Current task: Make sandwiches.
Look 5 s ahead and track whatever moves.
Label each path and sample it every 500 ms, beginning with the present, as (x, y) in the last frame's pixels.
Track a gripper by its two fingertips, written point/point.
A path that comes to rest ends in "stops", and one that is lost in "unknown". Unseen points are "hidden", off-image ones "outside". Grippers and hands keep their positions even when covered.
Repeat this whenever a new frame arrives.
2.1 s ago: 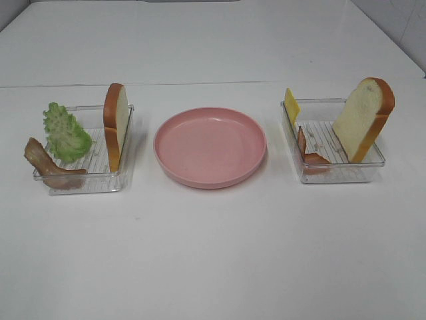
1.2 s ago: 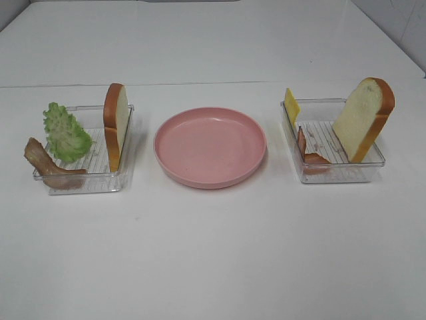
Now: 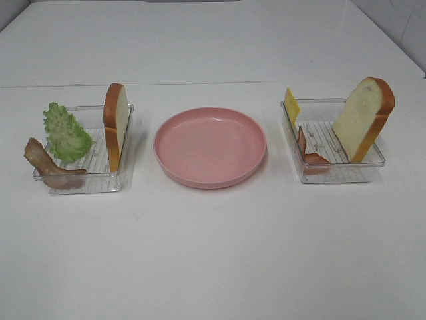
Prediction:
white bread slice: (116, 127) (116, 127) (116, 127) (116, 127) (116, 127) (116, 127) (116, 127) (116, 127) (116, 109) (115, 89) (160, 91)
left gripper: outside outside outside outside (7, 68)/(59, 70) (54, 93)/(119, 96) (85, 110)/(136, 113) (100, 114)/(128, 115) (98, 93)/(122, 95) (95, 69)/(116, 73) (138, 75)/(155, 75)

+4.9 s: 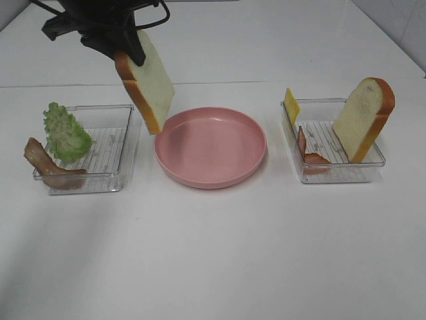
white bread slice: (146, 82) (201, 116) (212, 128) (213, 134) (212, 139) (210, 143) (208, 147) stops
left gripper: (123, 64)/(141, 65) (178, 104)/(194, 100) (185, 119)/(211, 110) (181, 128)/(218, 113) (175, 120)/(219, 105) (165, 87)/(209, 81) (136, 62)/(182, 61) (55, 58)/(104, 55) (13, 86)/(63, 85) (24, 117)/(63, 117) (45, 127)/(53, 127)

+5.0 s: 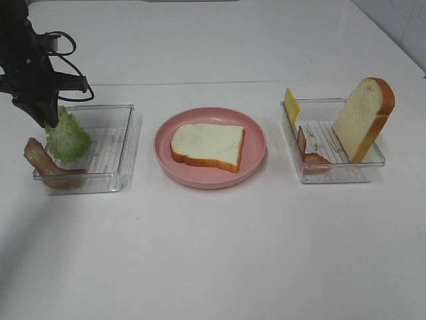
green lettuce leaf: (67, 135) (73, 114) (147, 71) (227, 101) (232, 120) (224, 129) (215, 138) stops
left gripper: (45, 127)/(53, 127) (56, 101)/(61, 101) (140, 62)/(145, 60) (225, 90)/(229, 87) (219, 114)/(224, 112) (184, 112)/(203, 114) (146, 107)/(179, 113) (99, 67)/(139, 71) (12, 82)/(55, 88) (0, 128)/(12, 134) (2, 138)/(43, 139)

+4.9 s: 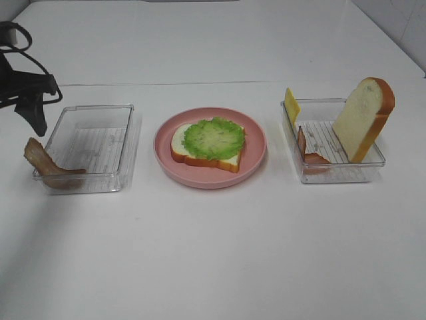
brown bacon strip: (52, 169) (52, 169) (53, 169) (55, 167) (95, 135) (189, 98) (247, 105) (221, 119) (203, 130) (199, 136) (199, 137)
left gripper: (0, 135)/(41, 136) (16, 162)/(52, 159) (29, 159)/(49, 158) (43, 154)/(48, 154) (92, 124)/(97, 122) (178, 86)/(183, 83) (237, 95)/(242, 91) (207, 113)/(213, 110) (181, 127)/(197, 121) (159, 116)/(191, 106) (96, 66)/(135, 61)

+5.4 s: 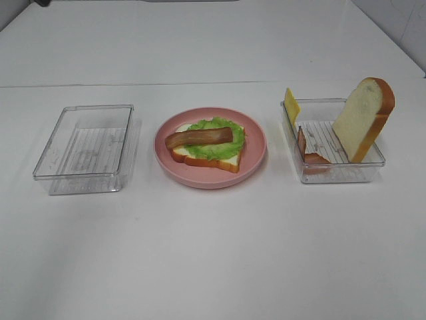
right gripper: outside outside outside outside outside outside (337, 108)/(384, 118) (292, 117)/(331, 124) (288, 135)/(315, 140) (296, 143)/(305, 144) (299, 135)/(304, 136)

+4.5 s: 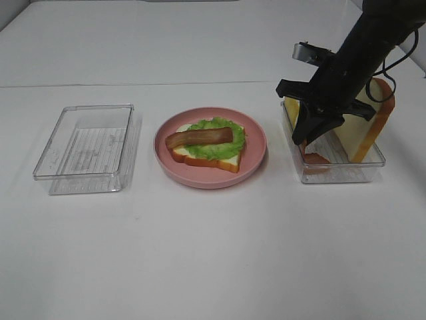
pinkish bacon strip: (311, 155) (310, 150) (274, 107) (211, 83) (181, 94) (183, 106) (192, 115) (208, 127) (213, 133) stops
right gripper: (296, 143)/(304, 144) (299, 134)/(304, 135) (276, 82)/(280, 86) (215, 54)/(219, 60) (180, 68)/(184, 73) (187, 91)/(191, 95) (206, 113)/(210, 117) (221, 120)/(230, 124) (220, 113)/(252, 122) (242, 89)/(286, 93) (273, 70)/(315, 68)

